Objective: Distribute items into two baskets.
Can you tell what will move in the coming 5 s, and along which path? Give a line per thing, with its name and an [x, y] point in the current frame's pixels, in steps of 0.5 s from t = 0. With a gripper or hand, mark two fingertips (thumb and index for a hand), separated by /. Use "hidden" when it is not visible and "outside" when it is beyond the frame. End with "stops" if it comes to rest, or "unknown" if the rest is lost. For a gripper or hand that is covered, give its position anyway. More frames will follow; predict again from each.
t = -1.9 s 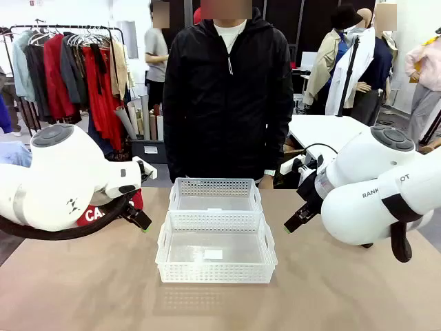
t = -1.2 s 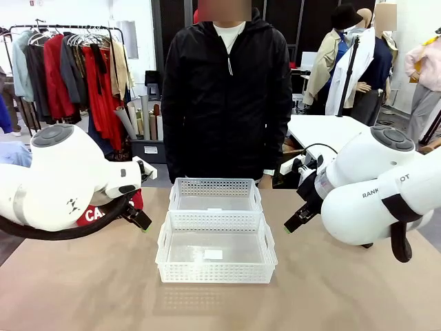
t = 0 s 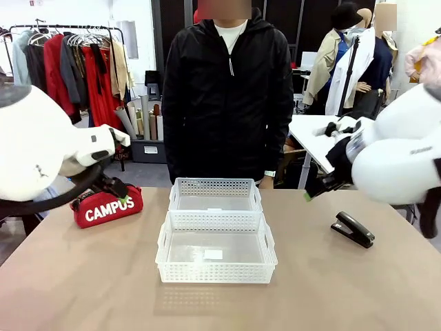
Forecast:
hand on the left: outside outside outside [222, 162]/[215, 165] [182, 102]/[167, 88] [153, 159]/[128, 168] [151, 161]/[125, 170] [149, 161]/[124, 170] [149, 159]/[124, 167] [153, 156]/[128, 163] [154, 156]/[130, 164]
hand on the right: [259, 193]/[263, 201] [260, 193]/[264, 201] [261, 193]/[264, 201] [263, 193]/[266, 201] [268, 193]/[271, 201] [258, 190]/[261, 199] [254, 189]/[258, 197] [254, 191]/[259, 199] stops
robot's left gripper: [124, 200]/[98, 189] [77, 167]/[49, 161] [47, 156]/[27, 156] [30, 138]/[10, 139] [36, 138]/[16, 139] [33, 138]/[12, 139] [34, 138]/[13, 139] [34, 137]/[13, 138] [57, 131]/[37, 131] [77, 141]/[62, 135] [89, 147]/[78, 137]
robot's right gripper: [333, 190]/[307, 198] [368, 173]/[344, 174] [407, 163]/[390, 159] [437, 148]/[420, 142] [439, 148]/[424, 142] stops

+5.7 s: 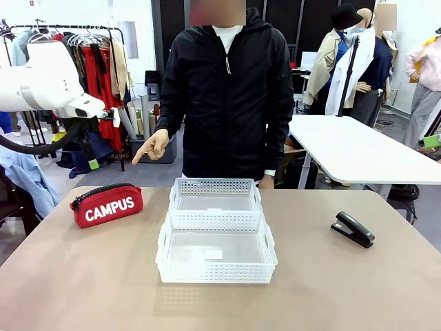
red CAMPUS pencil case: [107, 205] [107, 205] [107, 205] [107, 205] [107, 205] [107, 205] [108, 206] [108, 207] [90, 193] [60, 169] [36, 158]
robot's left gripper: [94, 168]/[90, 153] [97, 180]/[95, 167] [99, 190]/[98, 178] [100, 202]/[99, 190] [105, 208]/[103, 196] [106, 211]/[105, 199] [107, 210]/[106, 204] [106, 208]/[106, 207] [105, 201]/[104, 200] [69, 157]/[68, 156] [29, 159]/[28, 158]

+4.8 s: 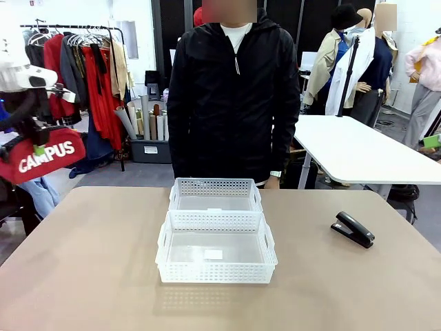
red CAMPUS pencil case: [41, 155] [29, 163] [30, 163] [30, 163] [30, 163] [30, 163] [30, 163] [39, 164] [56, 169] [75, 178] [94, 188]
hand on the left: outside outside [214, 163]/[207, 165] [227, 138]/[222, 142] [231, 143]/[223, 151] [228, 158]/[216, 169] [226, 159]/[215, 170] [227, 161]/[215, 173] [228, 163]/[216, 174] stops
robot's left gripper: [39, 155]/[38, 154] [26, 163]/[24, 162] [27, 164]/[26, 163] [27, 164]/[26, 163] [27, 164]/[26, 163] [27, 164]/[26, 163] [27, 164]/[26, 163] [31, 164]/[29, 164] [59, 167]/[57, 166] [75, 181]/[74, 180] [93, 189]/[93, 187]

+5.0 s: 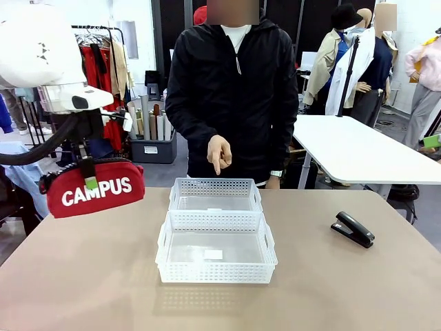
red CAMPUS pencil case: [94, 188] [119, 199] [137, 208] [150, 212] [119, 207] [77, 200] [67, 197] stops
hand on the left: [229, 163]/[218, 174] [230, 163]/[220, 174] [230, 163]/[220, 173] [230, 154]/[213, 139] [225, 151]/[206, 131] [218, 150]/[201, 132] [219, 150]/[203, 133] [223, 139]/[210, 130] [224, 129]/[218, 136] [224, 147]/[214, 162] [223, 153]/[212, 171]
robot's left gripper: [93, 189]/[93, 187] [115, 200]/[116, 198] [135, 209]/[136, 207] [150, 213]/[151, 211] [86, 207]/[88, 206] [66, 199]/[67, 198] stops

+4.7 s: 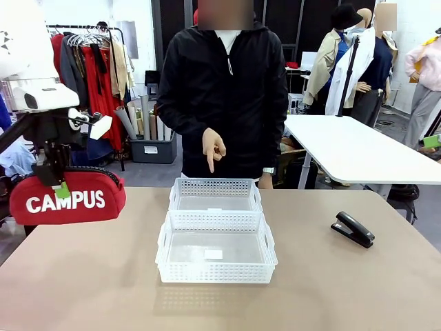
red CAMPUS pencil case: [67, 197] [74, 195] [102, 187] [136, 176] [163, 171] [187, 168] [201, 171] [209, 179] [211, 189] [212, 201] [213, 203]
hand on the left: [224, 154]/[212, 172] [223, 153]/[212, 171] [223, 152]/[212, 170] [228, 152]/[216, 170] [230, 152]/[218, 170] [231, 152]/[219, 170] [232, 152]/[220, 169] [231, 152]/[219, 168] [223, 159]/[212, 172] [203, 177]/[194, 185] outside
hand on the right: [258, 190]/[261, 199] [257, 190]/[261, 198] [258, 192]/[262, 200] [264, 192]/[268, 201] stops
robot's left gripper: [65, 198]/[66, 196] [69, 198]/[70, 197] [102, 188]/[103, 186] [136, 176]/[137, 176] [160, 168]/[161, 167] [186, 167]/[186, 167] [198, 173]/[199, 172] [208, 179]/[208, 178] [209, 189]/[209, 188] [210, 201]/[211, 200] [211, 205]/[211, 204]

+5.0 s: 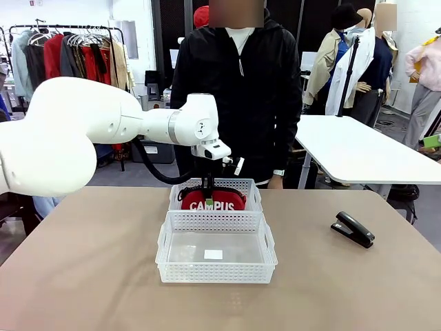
robot's left gripper: [211, 205]/[211, 204] [211, 207]/[213, 203] [209, 201]/[213, 191] [208, 193]/[214, 183] [208, 194]/[214, 183] [208, 194]/[214, 183] [188, 161]/[186, 150] [135, 141]/[127, 133] [90, 145]/[78, 141] [63, 164]/[54, 160] [68, 162]/[64, 159]

